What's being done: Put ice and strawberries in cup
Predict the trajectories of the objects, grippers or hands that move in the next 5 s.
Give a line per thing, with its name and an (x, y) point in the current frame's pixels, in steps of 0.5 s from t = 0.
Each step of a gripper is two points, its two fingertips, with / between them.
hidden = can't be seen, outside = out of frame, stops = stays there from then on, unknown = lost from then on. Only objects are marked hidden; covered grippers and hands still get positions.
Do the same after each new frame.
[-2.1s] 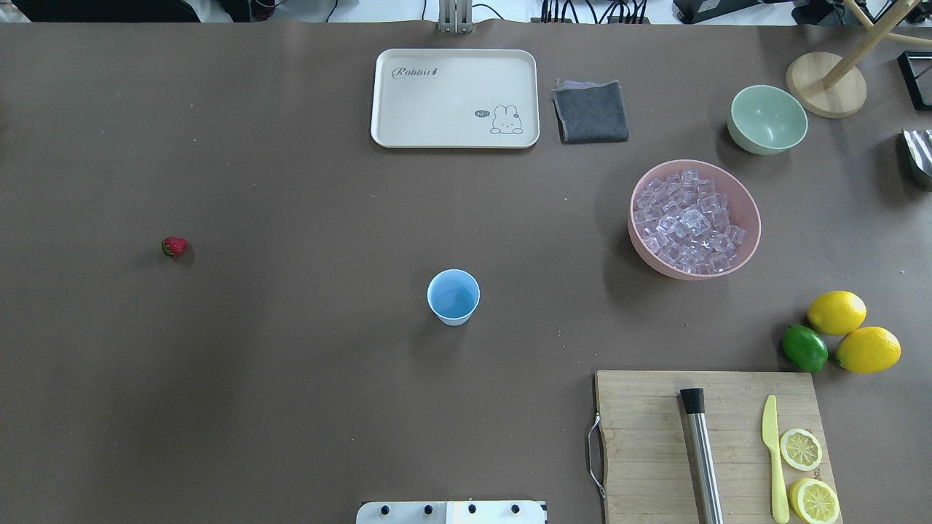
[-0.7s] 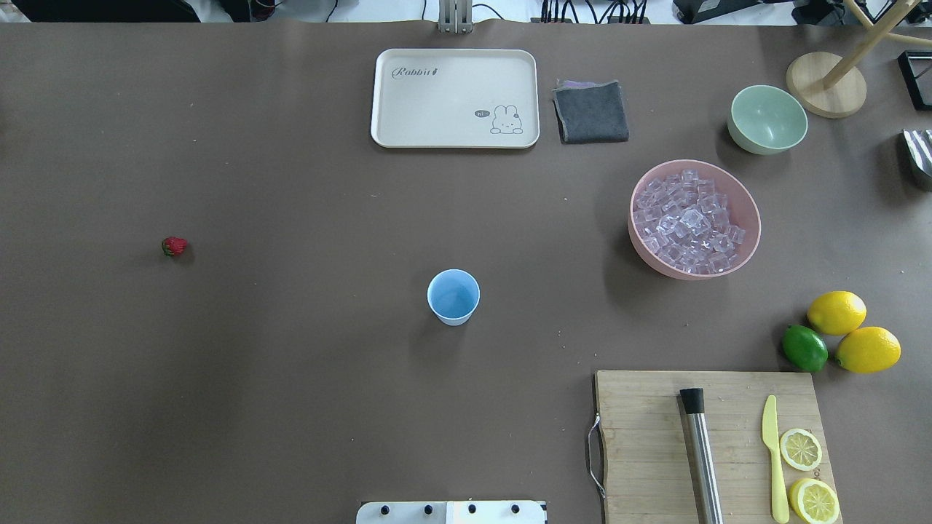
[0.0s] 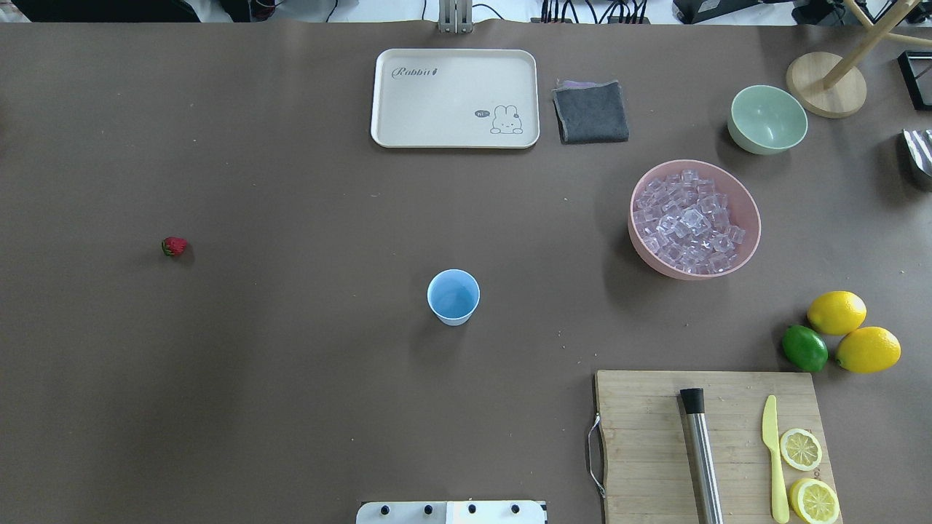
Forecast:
clear ice cube: (692, 220) (692, 220) (692, 220) (692, 220) (692, 220) (692, 220) (692, 220) (692, 220) (690, 223) (648, 222) (561, 250)
robot's right gripper: outside outside outside (884, 203)/(925, 179) (728, 208)/(768, 181) (666, 230)/(697, 203) (679, 223)/(705, 198) (680, 225)/(705, 201) (685, 225)/(698, 212) (670, 217)/(681, 208) (538, 267)/(552, 262)

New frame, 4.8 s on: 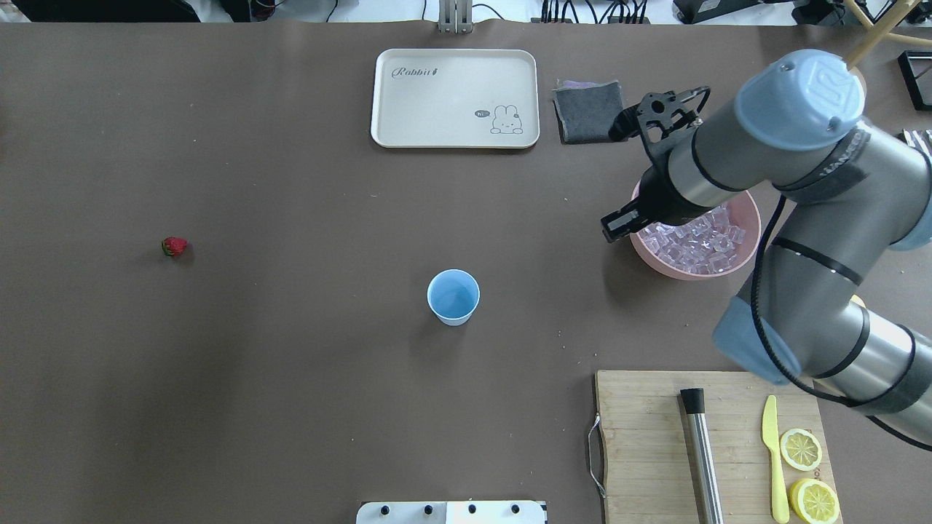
clear ice cube: (623, 221) (477, 290) hidden hidden (451, 303) stops
robot's right gripper: (605, 237)/(618, 230) (474, 301)/(490, 297) (441, 308)/(457, 305) (440, 301)/(458, 299) (448, 271)/(499, 267) (573, 218)/(620, 212) (654, 230)/(698, 217) (683, 243)/(725, 226) (686, 258)/(724, 239) (696, 267)/(728, 251) (703, 272)/(728, 259)

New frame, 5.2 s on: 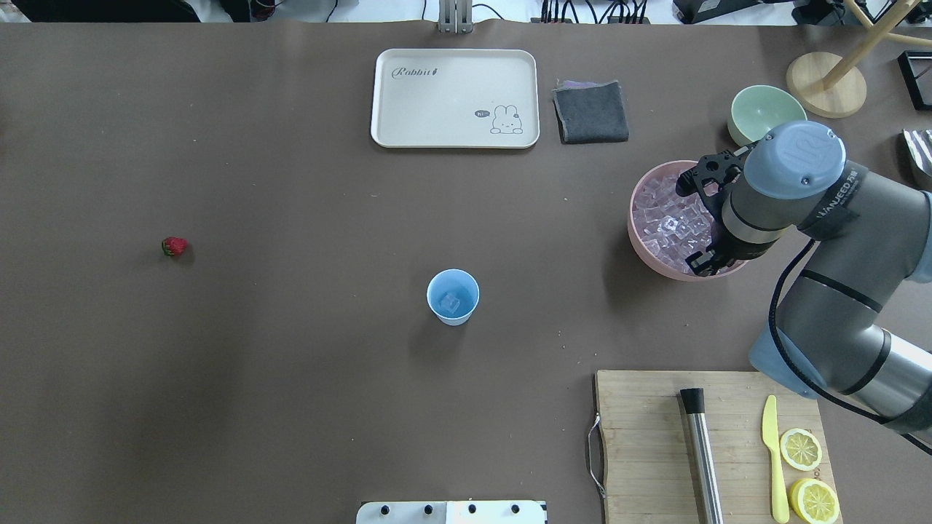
clear ice cube: (718, 266) (697, 257) (677, 247) (636, 246) (507, 284) (459, 301) stops
robot's right gripper: (709, 270)/(723, 262) (709, 265)/(724, 257) (706, 253)/(721, 245) (617, 239)/(634, 234) (481, 283)/(499, 280) (445, 300)/(463, 298) (434, 302)/(455, 299) (425, 304)/(462, 299) (456, 279)/(493, 276) (545, 232)/(589, 233) (613, 217)/(653, 205)

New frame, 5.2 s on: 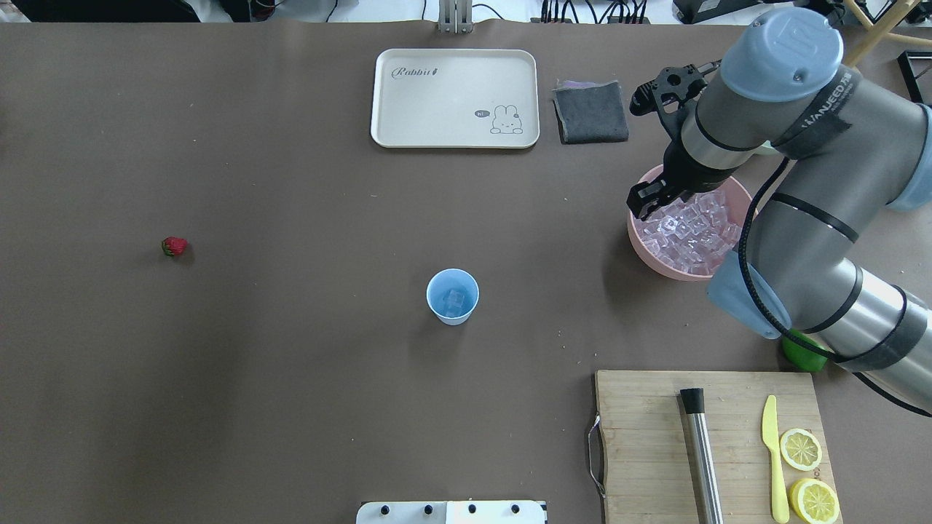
clear ice cube: (718, 245) (718, 245) (718, 245) (718, 245) (720, 246) (722, 247) (711, 241) (676, 225) (548, 269) (458, 310) (446, 306)
robot's right gripper: (641, 215)/(679, 197) (676, 227)/(710, 205) (694, 242)/(726, 219) (697, 254)/(729, 230) (698, 255)/(727, 234) (703, 252)/(726, 235) (714, 241)/(724, 233) (667, 222)/(680, 215) (510, 267)/(524, 264) (448, 305)/(462, 305) (441, 298)/(470, 298)

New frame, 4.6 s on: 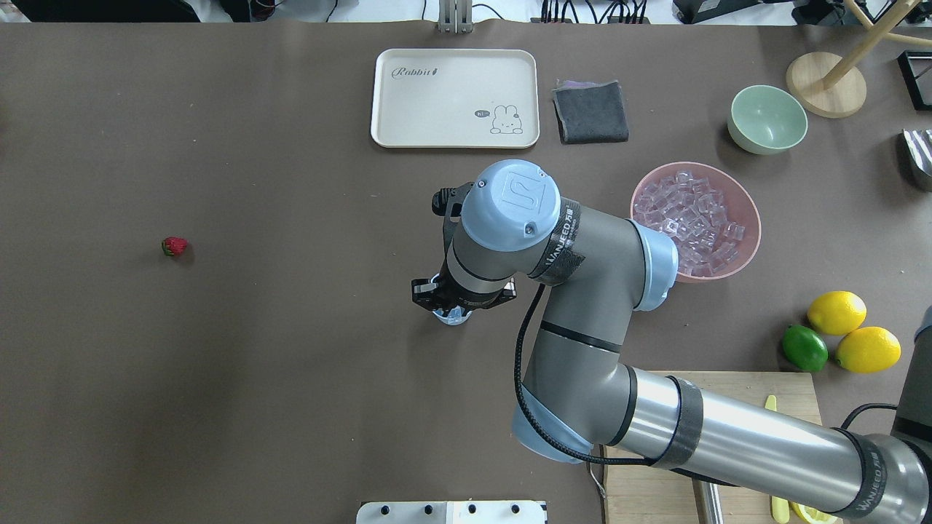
red strawberry: (175, 247) (175, 247) (175, 247) (175, 247) (175, 247) (175, 247) (171, 251) (196, 243) (332, 257) (424, 292) (448, 299)
robot's left gripper: outside outside (59, 202)/(107, 201) (134, 217)/(176, 221) (165, 225)/(200, 231) (163, 233)/(195, 238) (161, 242)/(177, 245) (189, 236)/(204, 236) (326, 246)/(341, 241) (418, 288)/(435, 282) (444, 295)/(461, 290)
robot's right gripper: (445, 308)/(460, 307) (436, 287)/(485, 287) (538, 246)/(597, 243) (640, 242)/(697, 235) (676, 241)/(733, 232) (677, 242)/(733, 233) (678, 241)/(734, 232) (681, 239)/(737, 230) (732, 237)/(787, 223) (823, 235)/(875, 217) (836, 238)/(887, 219)

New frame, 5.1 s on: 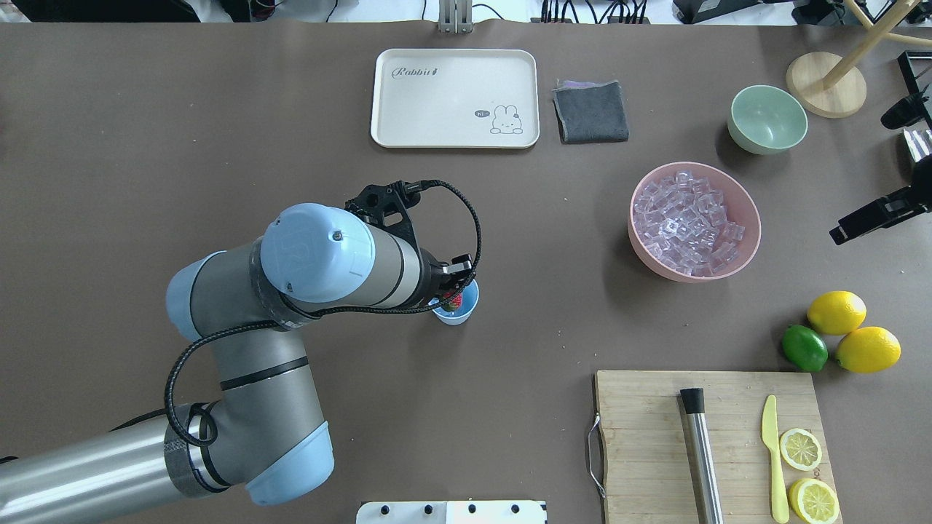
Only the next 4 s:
robot's left gripper: (444, 295)/(462, 289) (406, 284)/(462, 267) (264, 208)/(330, 203) outside/(64, 163) outside outside outside outside outside
robot's right gripper: (836, 238)/(887, 219) (840, 237)/(892, 218) (884, 228)/outside outside outside outside outside outside outside

